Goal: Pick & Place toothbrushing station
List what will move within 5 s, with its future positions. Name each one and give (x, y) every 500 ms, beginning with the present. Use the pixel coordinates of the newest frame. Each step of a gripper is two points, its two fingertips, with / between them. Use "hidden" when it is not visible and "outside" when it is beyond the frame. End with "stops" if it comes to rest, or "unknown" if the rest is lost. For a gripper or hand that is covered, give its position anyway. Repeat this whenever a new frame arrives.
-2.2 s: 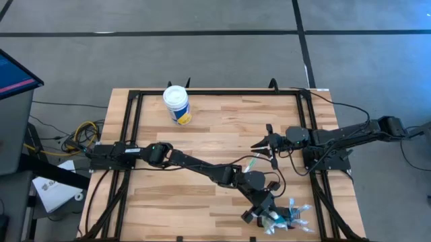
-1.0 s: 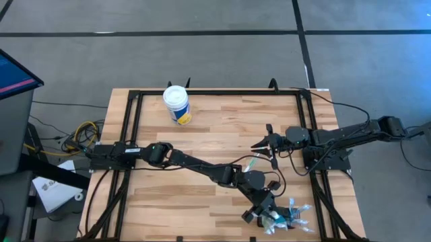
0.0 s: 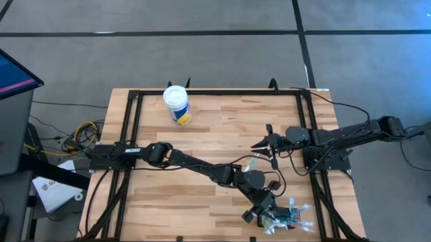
robot's left gripper: (280, 215)/(276, 220) (282, 212)/(277, 217) (280, 206)/(276, 213) (263, 188)/(261, 194) (251, 161)/(252, 167) (252, 154)/(254, 159) (252, 153)/(254, 158) (254, 155)/(256, 160) (254, 155)/(256, 159) (252, 158)/(254, 162) (253, 160)/(254, 163)

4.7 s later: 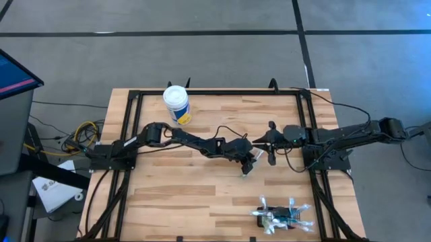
wrapped green toothbrush: (253, 163) (252, 164) (252, 168) (252, 170) (252, 170) (251, 170) (242, 156) (236, 152) (239, 150) stops
robot's left gripper: (252, 159)/(254, 163) (253, 163)/(253, 164) (254, 168)/(254, 168) (256, 170)/(256, 170) (253, 168)/(253, 168) (253, 171)/(253, 171) (239, 154)/(239, 154) (235, 151)/(235, 151) (238, 150)/(238, 150) stops
robot's right gripper: (252, 145)/(252, 142) (252, 145)/(252, 143) (252, 145)/(252, 143) (252, 143)/(253, 140) (252, 142)/(252, 140) (252, 143)/(252, 140) (249, 145)/(249, 143) (254, 148)/(253, 145) (252, 154)/(251, 149) (249, 157)/(246, 148) (247, 151)/(246, 144)

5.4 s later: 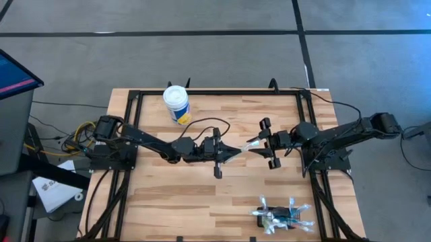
wrapped green toothbrush: (242, 151) (246, 150) (246, 150) (261, 156) (276, 161) (284, 171) (283, 183) (280, 194) (276, 201) (273, 204) (272, 206)
robot's right gripper: (248, 150)/(247, 142) (247, 147)/(247, 146) (248, 148)/(248, 148) (255, 151)/(255, 151) (269, 155)/(269, 155) (283, 166)/(283, 166) (281, 180)/(281, 180) (280, 191)/(280, 191) (276, 198)/(276, 198) (272, 202)/(272, 202) (270, 204)/(270, 204)

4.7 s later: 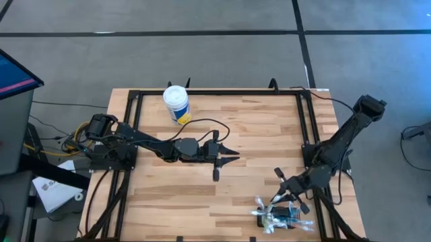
robot's left gripper: (239, 154)/(240, 157) (239, 154)/(240, 157) (239, 154)/(240, 157) (239, 154)/(240, 157) (239, 154)/(240, 157) (239, 154)/(240, 157) (239, 154)/(240, 157) (239, 154)/(239, 157) (233, 153)/(233, 156) (198, 144)/(198, 147) (183, 139)/(184, 141)
robot's right gripper: (272, 203)/(272, 203) (270, 205)/(270, 205) (270, 205)/(269, 204) (270, 207)/(269, 205) (270, 207)/(269, 206) (271, 210)/(268, 205) (276, 204)/(272, 198) (277, 186)/(274, 180) (272, 156)/(272, 150) (275, 148)/(275, 142) (272, 145)/(272, 139)

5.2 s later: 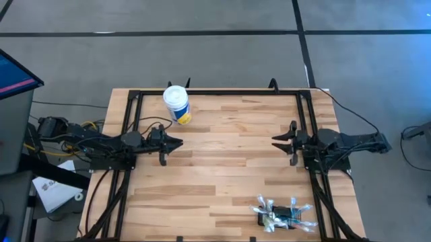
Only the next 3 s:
robot's left gripper: (183, 141)/(183, 143) (183, 141)/(183, 144) (183, 141)/(183, 144) (180, 137)/(180, 140) (164, 127)/(164, 130) (154, 123)/(154, 126) (139, 118)/(138, 120)

